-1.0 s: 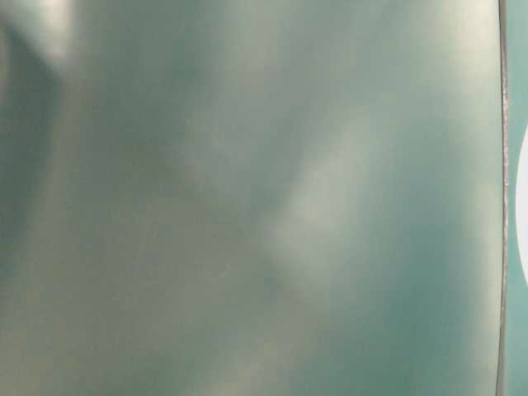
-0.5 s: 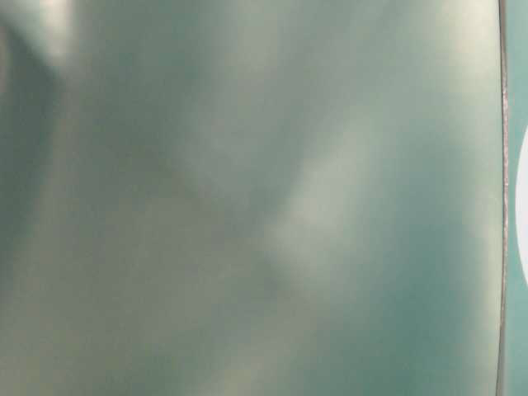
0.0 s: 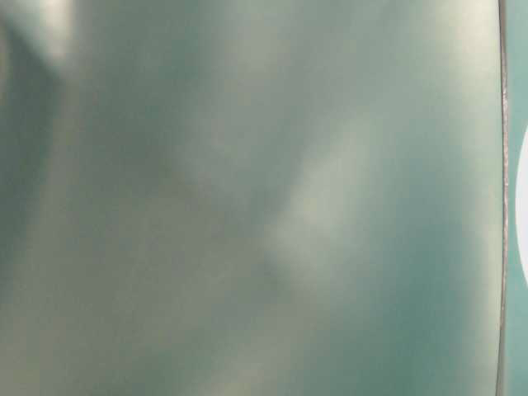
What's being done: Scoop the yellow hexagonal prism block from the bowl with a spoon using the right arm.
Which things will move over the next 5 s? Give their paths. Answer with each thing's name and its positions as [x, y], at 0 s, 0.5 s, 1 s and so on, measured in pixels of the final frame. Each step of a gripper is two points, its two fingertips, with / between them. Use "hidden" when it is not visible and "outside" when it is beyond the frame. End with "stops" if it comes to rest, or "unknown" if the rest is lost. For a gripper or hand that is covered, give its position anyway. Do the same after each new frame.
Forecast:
robot's right gripper: outside outside outside outside outside outside outside outside outside outside [455, 2]/[450, 22]

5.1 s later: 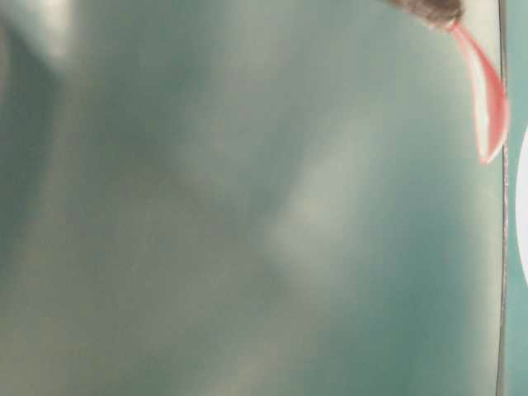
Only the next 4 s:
red plastic spoon: [482, 82] [480, 88] [495, 93] [511, 96] [512, 135] [506, 173] [466, 191] [383, 206] [291, 159]
yellow hexagonal prism block: hidden hidden hidden hidden hidden hidden hidden [381, 273] [292, 208]
robot's right gripper: [440, 19]/[438, 34] [449, 67]/[450, 72] [511, 97]/[505, 99] outside outside/[520, 164] [519, 188]/[505, 182] [480, 204]/[470, 195] [380, 201]/[379, 195] [264, 120]/[275, 124]

